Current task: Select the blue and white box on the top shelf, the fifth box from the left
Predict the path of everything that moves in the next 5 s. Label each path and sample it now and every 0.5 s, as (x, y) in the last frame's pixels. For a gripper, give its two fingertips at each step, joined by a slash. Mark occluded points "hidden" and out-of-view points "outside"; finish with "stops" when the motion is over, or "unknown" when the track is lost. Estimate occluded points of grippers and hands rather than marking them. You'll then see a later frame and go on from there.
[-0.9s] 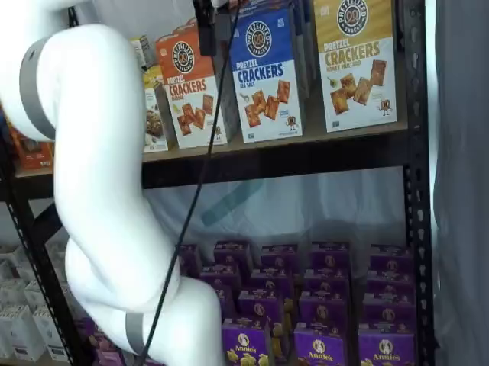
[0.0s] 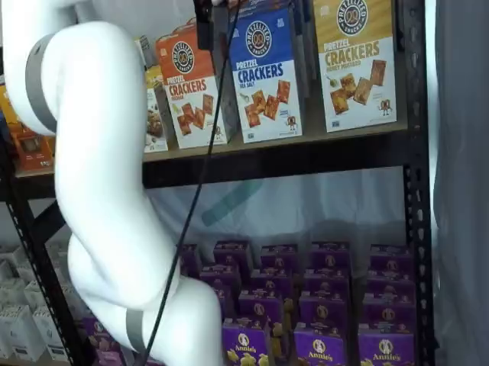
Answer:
black two-finger gripper: (206, 49)/(222, 33) (210, 30)/(217, 21) (227, 30)/(231, 24) (233, 35)/(236, 27) (239, 39)/(242, 31) (245, 43)/(248, 35) (247, 47)/(249, 39) (248, 50)/(251, 42) (248, 53)/(251, 45) stops

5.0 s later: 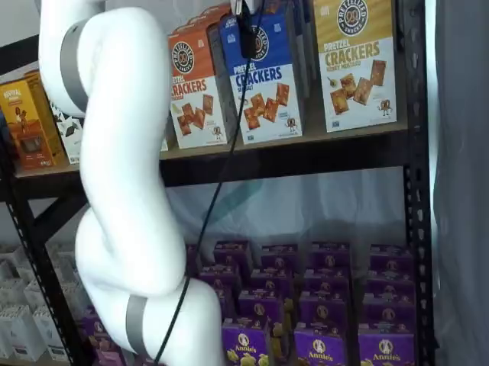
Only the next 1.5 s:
blue and white pretzel crackers box: (263, 77) (257, 78) (248, 79) (242, 88)
black two-finger gripper: (248, 57)/(251, 49) (244, 56)/(248, 48) (234, 57)/(238, 49) (226, 67)/(231, 58)

